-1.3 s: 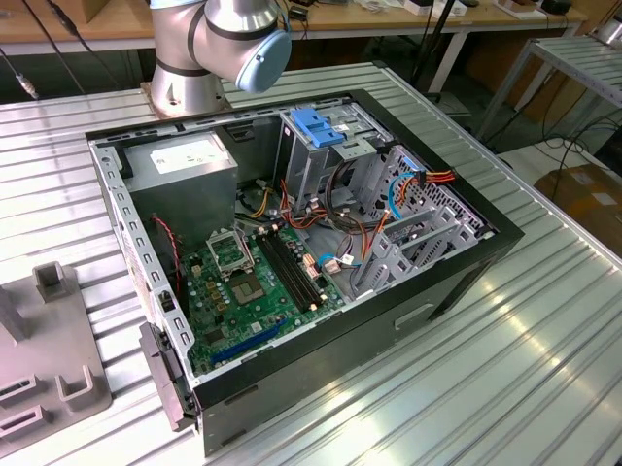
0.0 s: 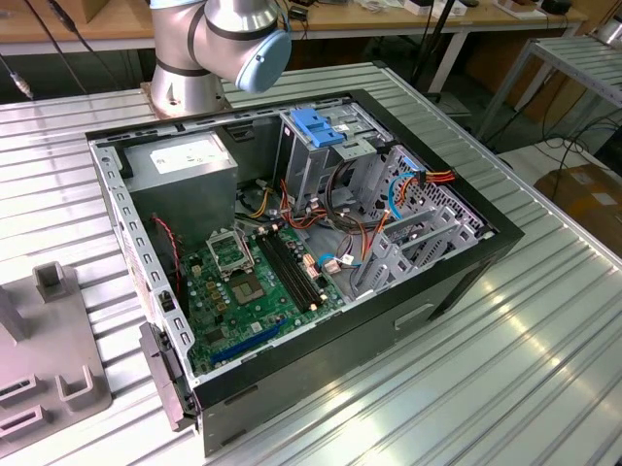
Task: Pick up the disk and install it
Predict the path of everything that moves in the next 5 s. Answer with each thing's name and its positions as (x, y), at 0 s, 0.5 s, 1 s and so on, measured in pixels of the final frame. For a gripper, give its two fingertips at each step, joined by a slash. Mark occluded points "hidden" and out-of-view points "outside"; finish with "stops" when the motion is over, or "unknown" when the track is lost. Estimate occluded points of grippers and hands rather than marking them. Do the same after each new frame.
hard disk in blue caddy: hidden hidden hidden hidden hidden hidden hidden (8, 76) (11, 72) (16, 67) (21, 62)

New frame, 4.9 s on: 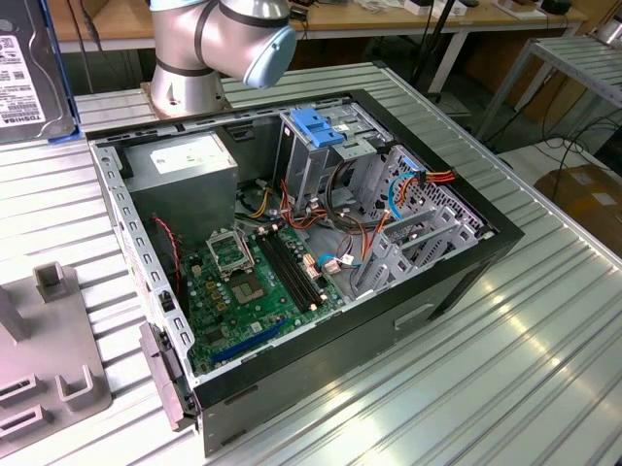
hard disk in blue caddy: (19, 62) (29, 62) (39, 62) (49, 61) (59, 61) (68, 62) (77, 63) (86, 63) (95, 64) (106, 66) (118, 69)
gripper: outside outside outside outside outside/(4, 20) (19, 2)/(25, 19) (32, 3)/(38, 19) (40, 8)/(47, 24) (49, 12)/(56, 29) (59, 16)/(67, 33) (77, 20)/(86, 37)

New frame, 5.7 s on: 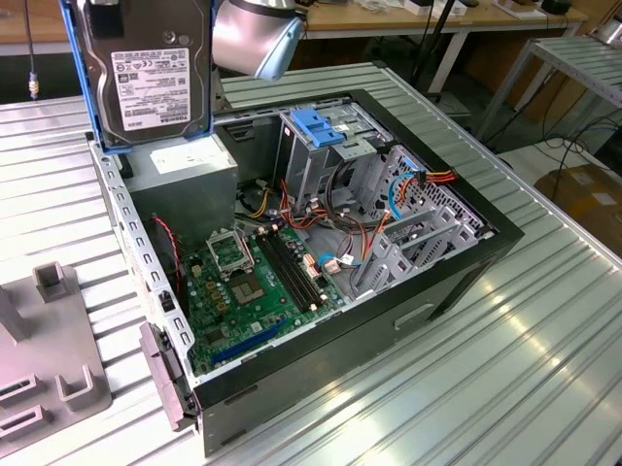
hard disk in blue caddy: (145, 68) (163, 67) (174, 66) (184, 68) (202, 72) (222, 73) (230, 73) (233, 73) (233, 73) (235, 75) (238, 77)
gripper: (106, 21)/(115, 37) (126, 21)/(136, 37) (138, 21)/(148, 37) (149, 25)/(160, 42) (165, 30)/(176, 46) (188, 33)/(200, 49) (200, 34)/(212, 50) (200, 34)/(213, 50) (200, 34)/(213, 50) (201, 36)/(214, 52) (205, 40)/(218, 57)

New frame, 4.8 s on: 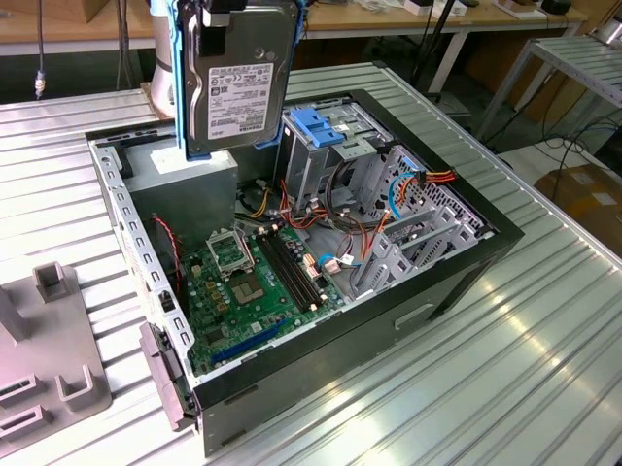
hard disk in blue caddy: (236, 76) (241, 79) (247, 81) (253, 84) (263, 83) (270, 83) (276, 87) (285, 97) (293, 106) (305, 106) (320, 106)
gripper: (203, 38)/(216, 54) (208, 44)/(221, 61) (213, 47)/(226, 64) (220, 47)/(233, 64) (232, 46)/(246, 62) (240, 46)/(253, 62) (243, 49)/(257, 66) (253, 60)/(268, 77) (260, 68)/(275, 86) (273, 72)/(289, 90) (293, 72)/(310, 89)

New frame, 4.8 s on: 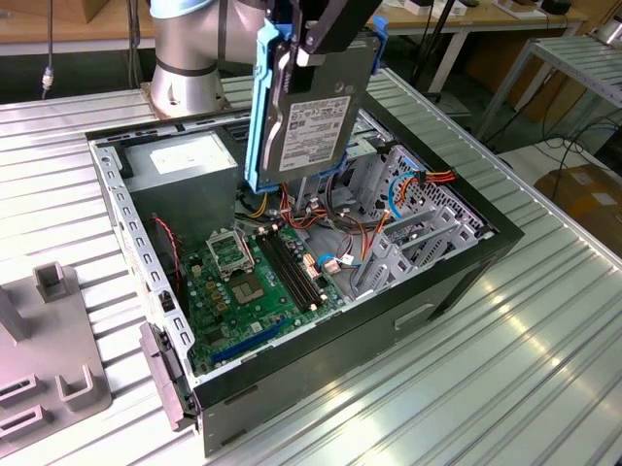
hard disk in blue caddy: (312, 106) (332, 107) (352, 108) (368, 128) (385, 148) (402, 167) (418, 187) (433, 202) (438, 201) stops
gripper: (284, 72)/(300, 90) (307, 71)/(323, 88) (329, 75)/(346, 92) (343, 90)/(361, 108) (364, 113)/(383, 133) (381, 132)/(402, 153) (402, 154)/(424, 177) (418, 168)/(442, 192) (424, 168)/(448, 191) stops

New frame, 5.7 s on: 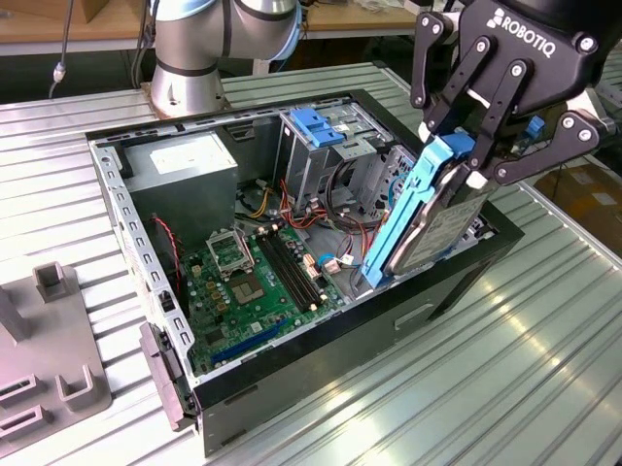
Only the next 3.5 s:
hard disk in blue caddy: (445, 206) (459, 217) (469, 205) (477, 187) (474, 180) (470, 174) (467, 167) (463, 160)
gripper: (430, 173)/(454, 197) (443, 183)/(469, 208) (462, 177)/(487, 200) (467, 155)/(490, 176) (466, 142)/(488, 161) (460, 131)/(481, 149) (457, 127)/(478, 145) (457, 127)/(478, 145)

